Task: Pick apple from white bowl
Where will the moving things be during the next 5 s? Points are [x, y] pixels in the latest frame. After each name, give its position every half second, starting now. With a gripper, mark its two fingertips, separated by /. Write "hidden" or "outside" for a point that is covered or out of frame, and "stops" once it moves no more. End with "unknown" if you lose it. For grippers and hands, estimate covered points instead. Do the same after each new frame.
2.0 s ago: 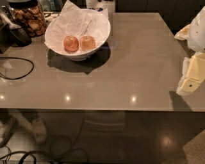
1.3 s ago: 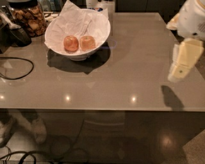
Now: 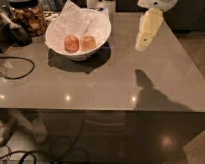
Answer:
robot gripper: [139, 49]/[138, 4] [133, 44]/[133, 2] [126, 38]/[127, 0] [107, 28]/[110, 0] [100, 27]/[103, 0] [92, 28]/[95, 0] [86, 29]/[89, 0] [83, 30]/[87, 0] [82, 34]/[86, 4] [82, 37]/[87, 8] [84, 40]/[89, 12]

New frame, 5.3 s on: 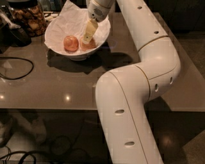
pale red apple: [87, 43] [87, 43] [87, 43] [87, 43] [87, 43] [87, 43] [87, 43] [87, 43] [87, 43] [87, 41] [85, 36]
robot gripper: [85, 43]/[90, 14] [85, 44]/[91, 16] [85, 45]/[90, 18] [84, 46]/[90, 19] [84, 48]/[89, 21] [83, 49]/[88, 23] [84, 50]/[88, 27] [84, 50]/[88, 32] [85, 49]/[88, 37] [84, 47]/[88, 36] [81, 41]/[86, 30]

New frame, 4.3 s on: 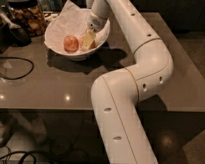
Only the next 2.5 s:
pale red apple: [87, 43] [86, 38] [84, 32] [80, 26] [76, 20] [73, 14]
robot gripper: [85, 49]/[88, 37] [82, 43]/[86, 32] [80, 37]/[85, 26] [76, 31]/[81, 19] [72, 27]/[77, 13] [68, 20]/[74, 7]

